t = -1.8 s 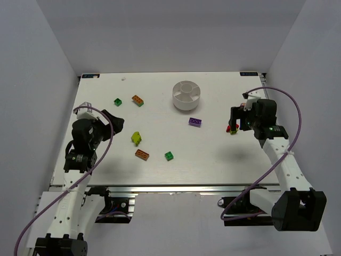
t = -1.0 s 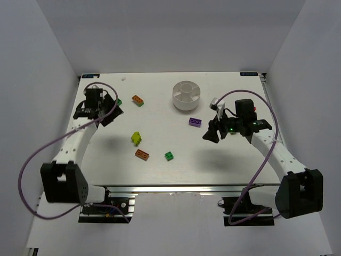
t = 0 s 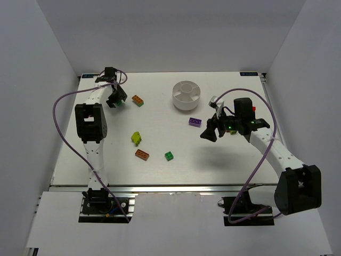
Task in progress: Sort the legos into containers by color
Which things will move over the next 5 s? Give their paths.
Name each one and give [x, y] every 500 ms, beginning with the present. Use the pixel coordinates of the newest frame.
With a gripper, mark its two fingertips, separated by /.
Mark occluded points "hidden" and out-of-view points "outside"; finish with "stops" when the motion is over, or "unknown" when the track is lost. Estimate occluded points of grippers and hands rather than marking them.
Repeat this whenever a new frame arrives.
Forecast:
small green brick: [118, 102] [118, 102] [118, 102] hidden hidden [178, 84] [179, 85] [178, 90] [177, 95] stops
robot's left gripper: [114, 107]/[123, 101] [114, 104]/[119, 101] [120, 107]/[124, 105] [152, 87]/[156, 85] [175, 85]/[179, 84] [176, 85]/[180, 83] [176, 86]/[181, 85] [175, 88]/[181, 86] [168, 90]/[168, 90] [122, 95]/[133, 87] [128, 105]/[138, 98]
robot's right gripper: [200, 135]/[206, 126] [200, 136]/[206, 127] [201, 135]/[205, 128] [202, 129]/[203, 127] [206, 127]/[207, 124] [208, 127]/[210, 124] [208, 128]/[210, 124] [207, 129]/[210, 125] stops

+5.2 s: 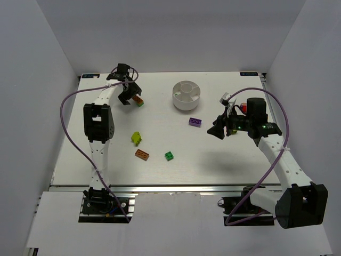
flat orange brick: [137, 100] [137, 100] [138, 102] [149, 109] [157, 119] [157, 120] [156, 121] [152, 121] [148, 121] [146, 123] [146, 125]
small green brick: [140, 103] [140, 103] [140, 105] [153, 112] [162, 122] [162, 123] [163, 120] [168, 101] [173, 82] hidden hidden
robot's left gripper: [130, 103]/[139, 95] [132, 104]/[140, 98] [136, 103]/[140, 99] [148, 110]/[151, 107] [158, 119]/[160, 118] [160, 119]/[161, 119] [160, 119]/[161, 119] [159, 118]/[159, 118] [151, 118]/[153, 118] [146, 125]/[149, 124] [146, 126]/[149, 126]
robot's right gripper: [207, 131]/[212, 123] [207, 131]/[213, 124] [207, 131]/[213, 124] [193, 140]/[196, 134] [170, 132]/[171, 129] [162, 128]/[161, 125] [161, 125]/[161, 124] [172, 121]/[171, 120] [170, 87]/[173, 84] [178, 90]/[182, 86] [175, 89]/[178, 85]

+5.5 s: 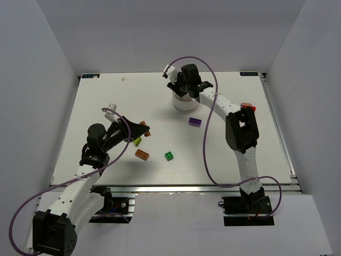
flat orange brick: [145, 129] [150, 123] [168, 104] [181, 91] [184, 90] [184, 90] [186, 98] stops
robot's left gripper: [146, 128]/[149, 127] [147, 126]/[150, 125] [174, 99]/[178, 98] [180, 90]/[185, 90] [182, 89]/[187, 89] [182, 87]/[187, 88] [180, 90]/[188, 91] [166, 92]/[166, 92] [125, 135]/[132, 125] [131, 163]/[139, 152] [137, 158]/[146, 147]
robot's right gripper: [175, 90]/[179, 84] [175, 89]/[177, 87] [200, 90]/[206, 83] [207, 106]/[213, 99] [209, 108]/[214, 101] [209, 108]/[214, 102] [209, 108]/[214, 102] [202, 123]/[208, 112] [194, 129]/[203, 118] [195, 128]/[205, 118] [198, 131]/[209, 121]

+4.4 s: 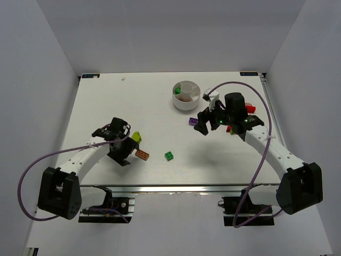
flat orange brick: [142, 155] [142, 155] [142, 152] [144, 144] [166, 108] [181, 88] [185, 89] [186, 92] [187, 97] stops
robot's left gripper: [130, 162]/[138, 151] [136, 159]/[145, 149] [137, 160]/[144, 153] [140, 154]/[144, 150] [166, 105]/[170, 103] [180, 86]/[184, 87] [185, 87]/[189, 88] [183, 89]/[187, 91] [180, 91]/[186, 93] [180, 91]/[184, 92] [139, 95]/[147, 94]
robot's right gripper: [194, 127]/[205, 117] [198, 130]/[209, 120] [198, 132]/[209, 121] [201, 129]/[211, 119] [209, 113]/[209, 113] [211, 114]/[213, 113] [212, 115]/[214, 112] [212, 116]/[217, 111] [210, 117]/[218, 110] [210, 124]/[217, 115] [195, 153]/[195, 143]

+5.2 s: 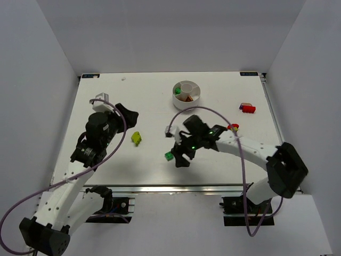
small green brick: [169, 156] [169, 156] [169, 156] [169, 156] hidden hidden hidden [177, 90] stops
robot's left gripper: [125, 116]/[137, 112] [112, 133]/[123, 126] [111, 136]/[123, 129] [112, 136]/[123, 128] [112, 135]/[123, 128] [112, 135]/[123, 128] [113, 135]/[124, 128] [115, 136]/[126, 129] [115, 136]/[126, 129] [125, 133]/[125, 133] [126, 141]/[137, 136]
robot's right gripper: [176, 166]/[179, 154] [160, 159]/[170, 150] [162, 159]/[171, 151] [163, 157]/[169, 152] [165, 158]/[169, 154] [159, 106]/[163, 102] [167, 77]/[171, 74] [173, 87]/[176, 83] [173, 89]/[179, 81] [180, 79]/[181, 79] [223, 101]/[233, 98]

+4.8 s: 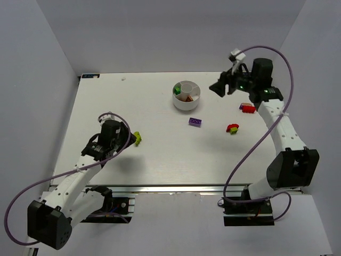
rounded red lego piece: [232, 128] [232, 128] [232, 128] [232, 128] [231, 127] [228, 123] [205, 124] [193, 131] [190, 132] [190, 131] [184, 124]
small lime brick: [233, 131] [233, 131] hidden hidden hidden hidden [208, 126] [197, 133] [195, 132] [196, 132] [196, 138]
robot's left gripper: [127, 142]/[135, 137] [128, 139]/[140, 132] [128, 136]/[140, 130] [127, 136]/[139, 129] [132, 134]/[143, 128] [147, 127]/[155, 121] [173, 127]/[179, 123] [184, 128]/[190, 124] [188, 132]/[194, 129] [190, 131]/[194, 129] [182, 123]/[186, 121]
robot's right gripper: [209, 87]/[217, 80] [231, 129]/[242, 128] [231, 136]/[240, 134] [230, 135]/[238, 134] [231, 131]/[237, 130] [229, 128]/[234, 126] [203, 129]/[205, 124] [192, 137]/[194, 131] [191, 136]/[193, 130] [191, 136]/[194, 130] [193, 141]/[195, 135]

